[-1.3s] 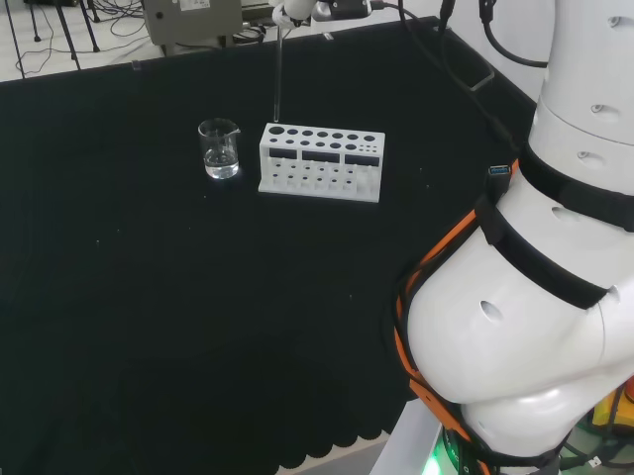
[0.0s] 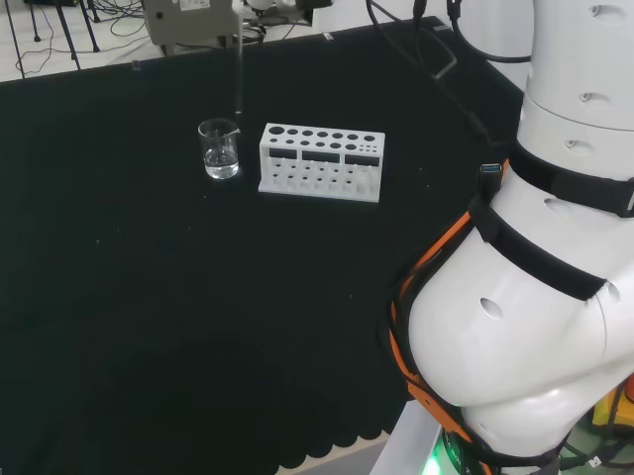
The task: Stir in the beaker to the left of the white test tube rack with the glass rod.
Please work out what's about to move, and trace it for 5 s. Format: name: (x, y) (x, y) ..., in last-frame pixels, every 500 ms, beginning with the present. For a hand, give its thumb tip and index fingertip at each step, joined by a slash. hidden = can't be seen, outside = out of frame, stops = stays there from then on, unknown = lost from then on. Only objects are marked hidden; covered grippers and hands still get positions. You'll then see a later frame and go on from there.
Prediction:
glass rod: (240, 57) (216, 60) (208, 65) (212, 73) (218, 84) (223, 94) (224, 103) (213, 107) (208, 97) (229, 98) (213, 98)
five-fingered robot hand: (244, 10)/(238, 2) (220, 13)/(214, 2) (210, 18)/(203, 4) (214, 27)/(206, 10) (219, 41)/(211, 24) (224, 53)/(216, 36) (226, 63)/(217, 47) (214, 66)/(205, 49) (206, 55)/(197, 39) (229, 56)/(221, 40) (213, 56)/(205, 40)

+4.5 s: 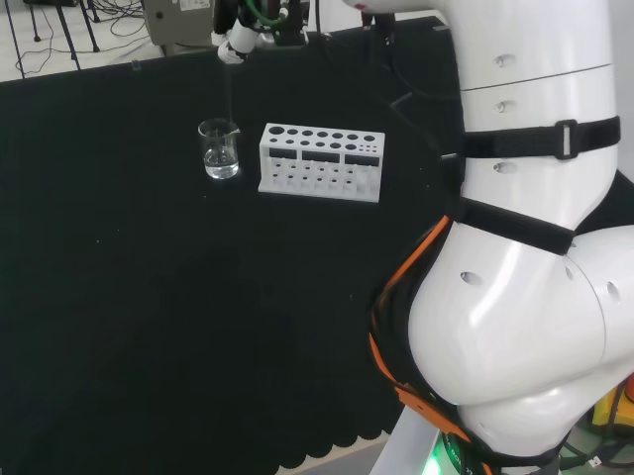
glass rod: (229, 98) (213, 98) (208, 98) (219, 97) (223, 96) (217, 94) (212, 92) (218, 94) (216, 95) (207, 94) (218, 95)
five-fingered robot hand: (229, 56)/(221, 40) (213, 56)/(205, 40) (208, 56)/(200, 39) (218, 56)/(209, 39) (222, 55)/(213, 38) (216, 52)/(208, 35) (211, 50)/(203, 33) (217, 52)/(209, 35) (215, 52)/(207, 35) (207, 51)/(199, 34) (218, 52)/(210, 35)

